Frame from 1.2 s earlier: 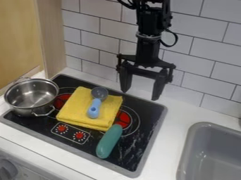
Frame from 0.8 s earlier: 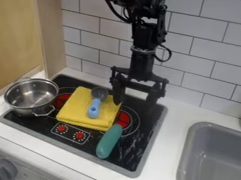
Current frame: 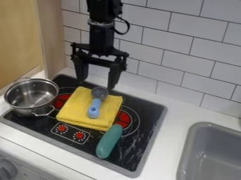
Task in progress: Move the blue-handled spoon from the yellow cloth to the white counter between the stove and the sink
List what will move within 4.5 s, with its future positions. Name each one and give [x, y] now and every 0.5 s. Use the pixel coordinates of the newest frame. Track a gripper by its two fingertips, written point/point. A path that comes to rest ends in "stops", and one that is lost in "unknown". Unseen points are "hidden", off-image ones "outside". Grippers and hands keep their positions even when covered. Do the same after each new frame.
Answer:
blue-handled spoon: [97, 102] [97, 102] [95, 102] [94, 103] [92, 98] [91, 84] [124, 95] [157, 113] [158, 131] [160, 146]
black robot gripper: [81, 83]/[110, 91] [81, 93]/[108, 100] [83, 99]/[104, 105] [85, 105]/[100, 110] [85, 103]/[97, 107] [83, 90]/[95, 93] [116, 100]/[129, 104] [149, 118]/[163, 122] [148, 137]/[166, 141] [148, 152]/[168, 157]

